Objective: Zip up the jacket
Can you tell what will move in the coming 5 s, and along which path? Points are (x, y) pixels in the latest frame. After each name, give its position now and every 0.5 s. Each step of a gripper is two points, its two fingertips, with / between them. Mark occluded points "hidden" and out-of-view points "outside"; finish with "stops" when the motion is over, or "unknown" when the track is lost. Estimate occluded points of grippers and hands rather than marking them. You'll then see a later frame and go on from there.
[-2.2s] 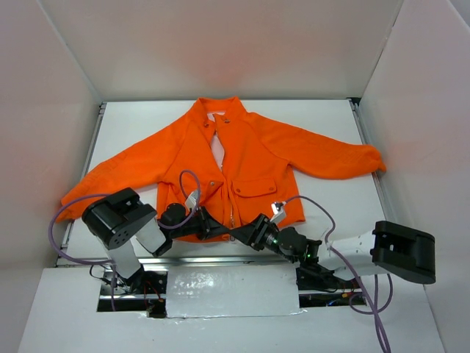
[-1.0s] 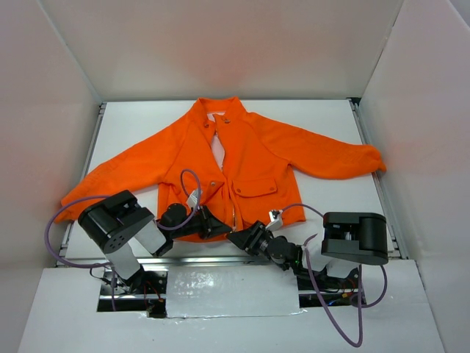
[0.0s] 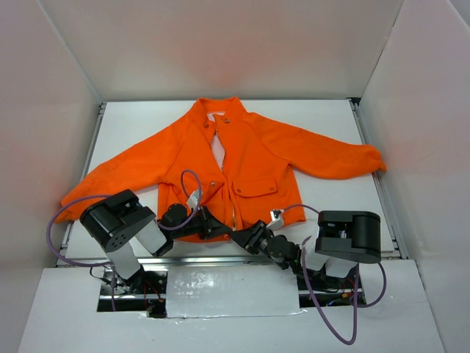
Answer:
robot's left gripper: (231, 229)/(231, 229) (231, 228)/(231, 228) (230, 228)/(231, 228) (233, 225)/(233, 225) (233, 226)/(233, 226) (236, 228)/(236, 228) (234, 230)/(235, 230) (234, 234)/(235, 234) (232, 236)/(232, 236) stops
robot's right gripper: (229, 233)/(232, 234) (231, 234)/(231, 234) (230, 234)/(230, 234) (235, 225)/(235, 225) (236, 225)/(236, 225) (239, 224)/(239, 224) (239, 226)/(239, 226) (237, 219)/(237, 219) (228, 182)/(228, 182) (217, 147)/(217, 147) (211, 123)/(211, 123)

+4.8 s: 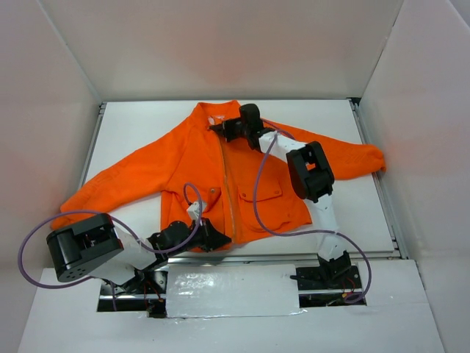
robot's left gripper: (230, 238)/(230, 239) (230, 239)/(230, 239) (231, 239)/(231, 239) (231, 240)/(231, 240) (233, 242)/(233, 242) (232, 240)/(233, 240) (228, 240)/(232, 241) (214, 231)/(232, 231) (145, 175)/(167, 162) (102, 189)/(127, 173) (90, 203)/(116, 186)
robot's right gripper: (211, 128)/(211, 128) (210, 123)/(210, 123) (213, 118)/(213, 118) (216, 107)/(216, 107) (220, 96)/(220, 96) (220, 98)/(220, 98) (222, 95)/(222, 101) (230, 88)/(234, 103) (267, 126)/(286, 132) (323, 175)/(346, 180) (330, 186)/(356, 192)

